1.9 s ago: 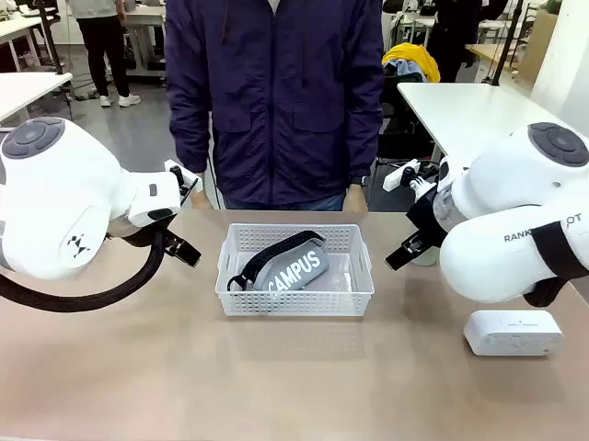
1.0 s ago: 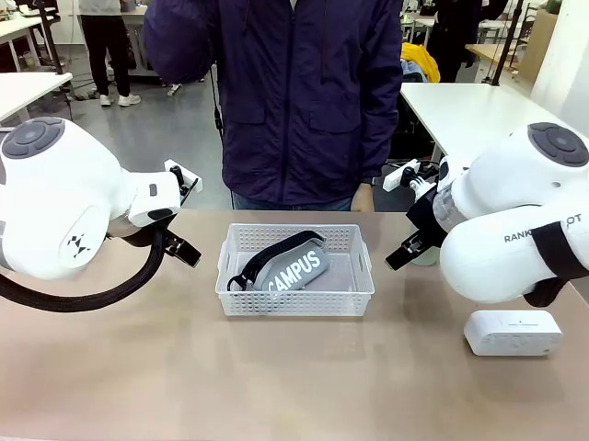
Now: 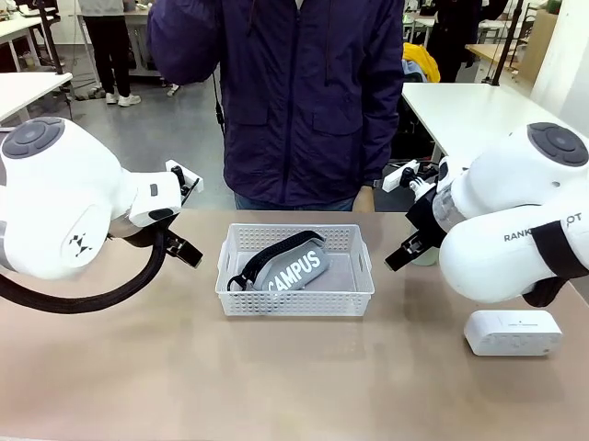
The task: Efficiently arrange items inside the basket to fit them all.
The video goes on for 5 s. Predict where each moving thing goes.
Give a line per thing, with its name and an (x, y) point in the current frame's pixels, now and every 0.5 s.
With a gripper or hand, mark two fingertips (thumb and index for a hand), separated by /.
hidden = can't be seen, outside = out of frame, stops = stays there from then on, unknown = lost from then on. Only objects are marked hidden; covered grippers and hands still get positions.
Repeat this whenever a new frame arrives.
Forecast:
grey CAMPUS pouch with black strap: (284, 265) (284, 265) (284, 265) (284, 265) (284, 265) (284, 265) (303, 251) (328, 254) (337, 263) stops
hand on the left: outside (265, 26)/(258, 23) (251, 130)/(245, 135) (240, 213)/(235, 225) (244, 215)/(235, 229) (262, 222)/(239, 246) (297, 221)/(273, 246) (335, 243)/(323, 270) (306, 244)/(300, 268) (237, 219)/(231, 233) (220, 216)/(214, 228)
hand on the right: (352, 217)/(359, 228) (353, 217)/(359, 228) (354, 217)/(359, 228) (354, 217)/(360, 228) (348, 216)/(354, 228) (315, 214)/(324, 231) (308, 202)/(320, 219) (326, 216)/(339, 227) (336, 224)/(347, 234) (338, 216)/(346, 227) (337, 214)/(345, 226)
robot's left gripper: (196, 262)/(164, 242) (204, 243)/(179, 224) (54, 185)/(66, 182) outside outside stops
robot's right gripper: (419, 242)/(389, 264) (430, 241)/(404, 257) (579, 190)/(571, 174) outside outside outside outside outside (542, 221)/(537, 239) (536, 241)/(546, 275) (533, 257)/(553, 296)

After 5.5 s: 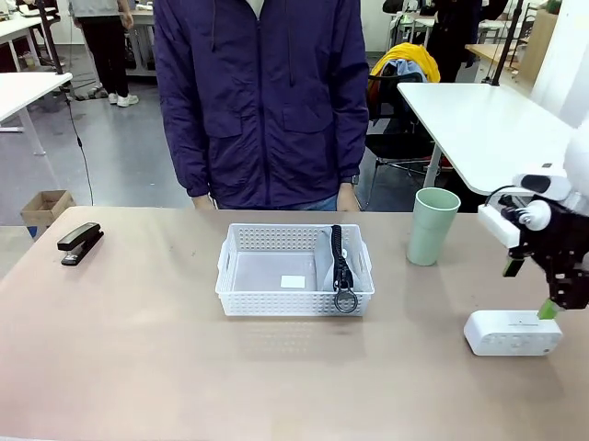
white rectangular speaker: (513, 333) (512, 332) (511, 331) (510, 330) (510, 329) (509, 328) (529, 302) (550, 277) (509, 252) (429, 228) (348, 204)
hand on the left: (216, 218)/(211, 230) (223, 217)/(218, 229) (230, 217)/(224, 229) (237, 216)/(231, 228) (244, 216)/(238, 227) (250, 215)/(245, 227) stops
hand on the right: (336, 215)/(344, 227) (339, 215)/(347, 227) (342, 215)/(350, 227) (345, 215)/(352, 227) (348, 215)/(355, 227) stops
robot's right gripper: (514, 278)/(547, 317) (501, 309)/(535, 345) (493, 326)/(527, 361) (490, 332)/(522, 366) (500, 340)/(504, 345) (501, 340)/(502, 341) (518, 307)/(527, 326) (555, 272)/(555, 289) (553, 269)/(553, 285) (517, 244)/(515, 262) (350, 200)/(345, 216)

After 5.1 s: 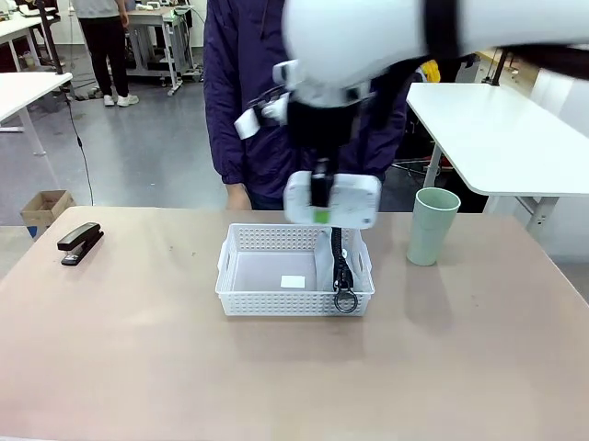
white rectangular speaker: (332, 199) (283, 237) (287, 263) (290, 269) (287, 272) (284, 274) (282, 276) (282, 276) (280, 279) (276, 286) (274, 290)
hand on the left: (250, 215)/(245, 227) (249, 215)/(243, 227) (248, 216)/(242, 228) (248, 217)/(242, 229) (248, 216)/(242, 228) (248, 216)/(242, 228) (252, 214)/(244, 232) (264, 211)/(249, 241) (273, 221)/(248, 257) (276, 243)/(240, 277) (276, 243)/(234, 276)
hand on the right: (351, 215)/(356, 227) (350, 215)/(355, 227) (350, 216)/(356, 228) (352, 216)/(357, 229) (352, 216)/(357, 229) (353, 217)/(358, 229) (343, 215)/(350, 232) (318, 209)/(329, 237) (299, 221)/(315, 255) (293, 244)/(312, 281) (293, 238)/(309, 279)
robot's right gripper: (324, 203)/(319, 220) (275, 240)/(270, 256) (284, 267)/(280, 282) (288, 273)/(285, 287) (287, 268)/(284, 288) (289, 256)/(284, 281) (344, 209)/(331, 229) (514, 237)/(502, 232) outside stops

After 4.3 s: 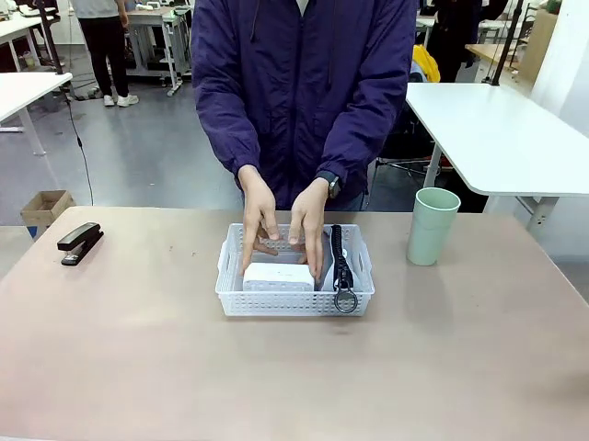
hand on the left: (275, 239)/(243, 273) (277, 249)/(235, 283) (275, 235)/(232, 266) (247, 229)/(221, 250) (218, 222)/(209, 235) (216, 225)/(209, 236) (221, 222)/(214, 234) (228, 217)/(222, 230) (257, 216)/(250, 229) stops
hand on the right: (293, 243)/(314, 277) (294, 247)/(310, 286) (293, 223)/(308, 268) (305, 220)/(316, 250) (317, 217)/(323, 232) (327, 220)/(333, 232) (331, 219)/(336, 231) (333, 219)/(339, 232) (362, 218)/(367, 230) stops
robot's left gripper: outside outside outside outside (41, 182)/(17, 197) (63, 208)/(30, 210) (65, 208)/(32, 211) (92, 217)/(57, 216) (96, 232)/(60, 231) (97, 242)/(61, 240) (96, 246)/(66, 244)

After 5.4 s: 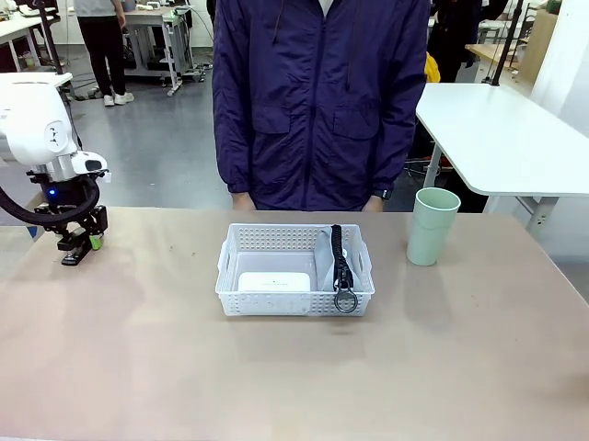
black stapler: (80, 243) (75, 240) (65, 234) (21, 207) (24, 207) (68, 195) (192, 194) (268, 214) (274, 253) (275, 262) (274, 263)
robot's left gripper: (92, 247)/(74, 246) (90, 247)/(76, 246) (80, 238)/(65, 238) (31, 209)/(21, 211) (38, 209)/(26, 211) (89, 182)/(78, 182) (240, 170)/(232, 163) (283, 226)/(277, 218) (282, 264)/(276, 255) (281, 272)/(276, 262) (282, 274)/(275, 260)

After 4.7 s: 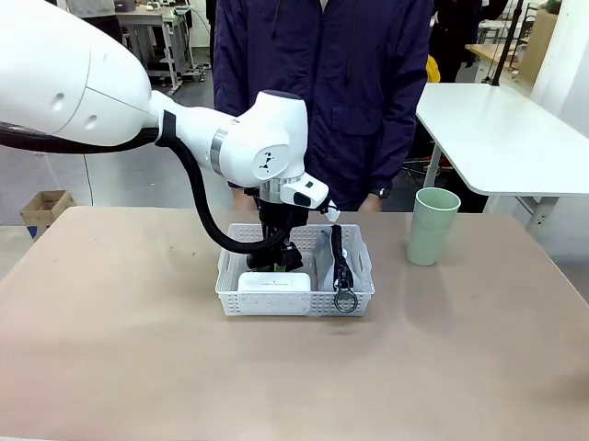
black stapler: (274, 263) (274, 264) (274, 264) (274, 264) (274, 264) (274, 266) (275, 273) (275, 275) stops
hand on the left: (256, 214)/(249, 227) (255, 214)/(248, 227) (254, 214)/(247, 227) (254, 210)/(250, 223) (264, 197)/(257, 216) (269, 231)/(239, 264) (270, 238)/(244, 269) (253, 231)/(234, 256) (236, 224)/(224, 242) (219, 219)/(214, 232) (216, 223)/(210, 234)
hand on the right: (357, 217)/(363, 229) (355, 217)/(361, 229) (354, 217)/(359, 229) (347, 209)/(351, 222) (321, 189)/(319, 207) (298, 226)/(302, 263) (305, 237)/(308, 270) (314, 230)/(318, 255) (324, 222)/(329, 241) (332, 216)/(339, 228) (335, 218)/(342, 230)
robot's left gripper: (281, 273)/(276, 263) (284, 274)/(274, 254) (286, 269)/(274, 247) (269, 189)/(248, 172) (153, 154)/(128, 159) (54, 205)/(48, 236) (54, 209)/(53, 242) stops
robot's right gripper: outside outside outside outside outside outside outside outside outside (587, 297)/(578, 285) (534, 235)/(524, 258)

